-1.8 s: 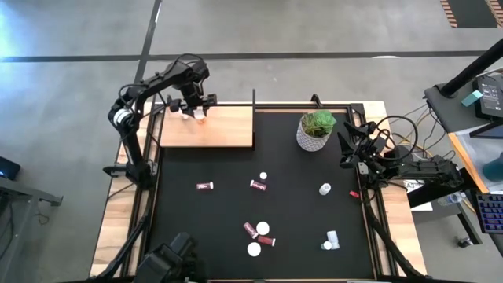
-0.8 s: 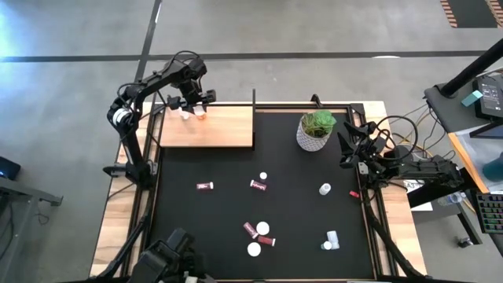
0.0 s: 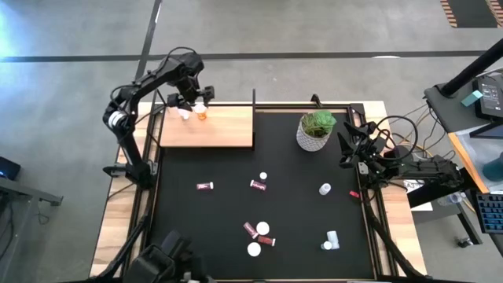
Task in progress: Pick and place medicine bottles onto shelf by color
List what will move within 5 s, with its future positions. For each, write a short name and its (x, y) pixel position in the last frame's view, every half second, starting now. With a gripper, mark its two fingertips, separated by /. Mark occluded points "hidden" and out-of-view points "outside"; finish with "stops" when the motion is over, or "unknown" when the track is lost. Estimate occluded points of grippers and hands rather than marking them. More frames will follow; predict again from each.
left gripper: (191, 111)/(207, 107) (188, 87)/(203, 91) (193, 84)/(206, 91) (197, 81)/(209, 91) (201, 70)/(208, 77) (205, 71)/(210, 82) (211, 76)/(215, 86) (211, 76)/(215, 86) (212, 76)/(215, 87) (212, 77)/(215, 87) (218, 88)/(216, 100)
right gripper: (344, 122)/(338, 132) (344, 122)/(338, 132) (344, 122)/(338, 132) (344, 122)/(338, 132) (344, 122)/(338, 132) (347, 120)/(341, 130) (347, 122)/(344, 128) (342, 122)/(339, 128) (333, 124)/(330, 131) (311, 137)/(308, 147) (303, 143)/(298, 153)

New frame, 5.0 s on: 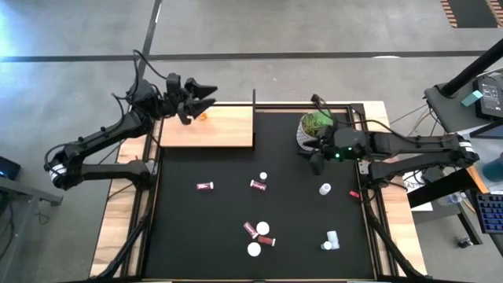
left gripper: (218, 88)/(216, 100) (233, 116)/(223, 131) (251, 125)/(243, 137) (252, 130)/(243, 140) (250, 139)/(238, 147) (244, 147)/(230, 154) (242, 147)/(226, 154) (243, 145)/(228, 153) (244, 145)/(229, 152) (246, 143)/(232, 150) (246, 142)/(234, 148)
right gripper: (303, 143)/(298, 153) (303, 143)/(297, 153) (306, 147)/(301, 158) (316, 156)/(311, 168) (322, 167)/(322, 181) (322, 177)/(329, 191) (321, 181)/(329, 193) stops

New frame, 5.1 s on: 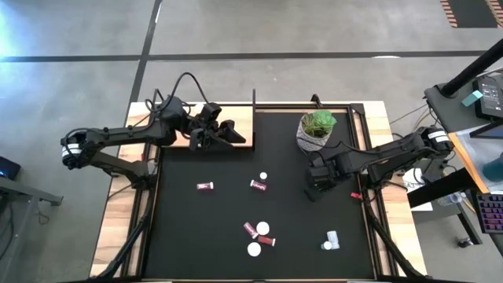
left gripper: (246, 141)/(234, 148) (236, 143)/(221, 149) (226, 144)/(208, 149) (215, 145)/(195, 150) (216, 145)/(196, 150) (230, 150)/(212, 153) (221, 150)/(202, 154) (225, 140)/(218, 148) (235, 143)/(235, 155) (241, 161)/(234, 175) (248, 164)/(245, 177)
right gripper: (319, 182)/(325, 192) (295, 178)/(300, 188) (271, 174)/(276, 184) (248, 170)/(251, 180) (245, 165)/(247, 176) (245, 164)/(247, 177) (250, 156)/(250, 171) (269, 149)/(266, 165) (295, 153)/(293, 168) (312, 161)/(313, 175) (324, 161)/(327, 176)

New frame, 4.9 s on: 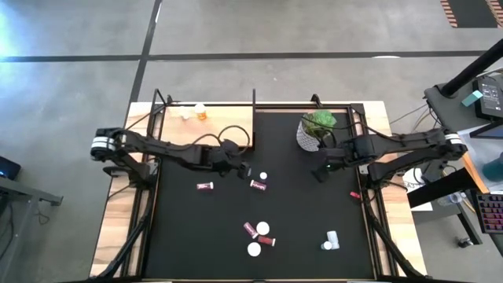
left gripper: (248, 164)/(244, 178) (248, 164)/(245, 176) (246, 163)/(243, 174) (244, 162)/(241, 172) (226, 152)/(224, 163) (195, 137)/(194, 148) (186, 132)/(188, 142) (183, 126)/(186, 136) (181, 121)/(184, 132) stops
right gripper: (323, 161)/(325, 176) (329, 161)/(332, 176) (330, 161)/(332, 176) (330, 162)/(332, 177) (328, 163)/(330, 178) (320, 162)/(320, 176) (312, 159)/(309, 172) stops

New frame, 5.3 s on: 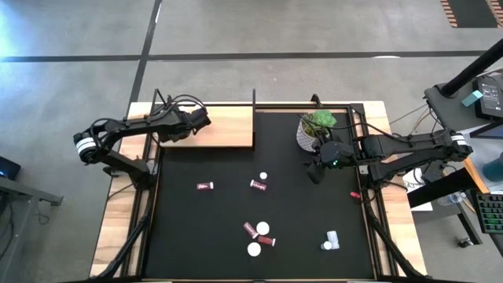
left gripper: (180, 119)/(184, 130) (179, 116)/(185, 132) (185, 112)/(191, 127) (206, 117)/(206, 133) (231, 142)/(224, 161) (242, 163)/(234, 181) (253, 166)/(248, 184) (262, 169)/(259, 187) stops
right gripper: (309, 160)/(306, 171) (309, 160)/(306, 171) (307, 157)/(303, 168) (302, 154)/(296, 166) (298, 155)/(292, 167) (302, 155)/(297, 168) (307, 157)/(304, 170) (311, 159)/(310, 172) stops

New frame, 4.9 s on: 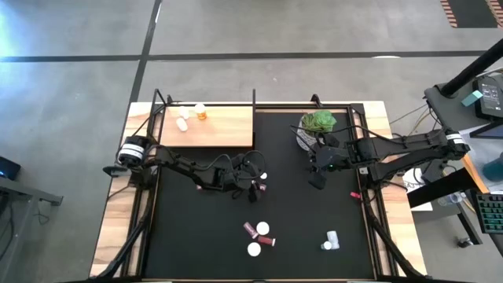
small maroon bottle with white cap: (263, 176) (263, 176) (263, 176) (254, 155) (247, 138) hidden hidden hidden hidden hidden hidden
left gripper: (264, 169)/(262, 186) (264, 171)/(262, 183) (263, 172)/(262, 181) (254, 150)/(255, 159) (244, 132)/(247, 141) (231, 127)/(234, 136) (221, 122)/(223, 130) (218, 118)/(221, 126) stops

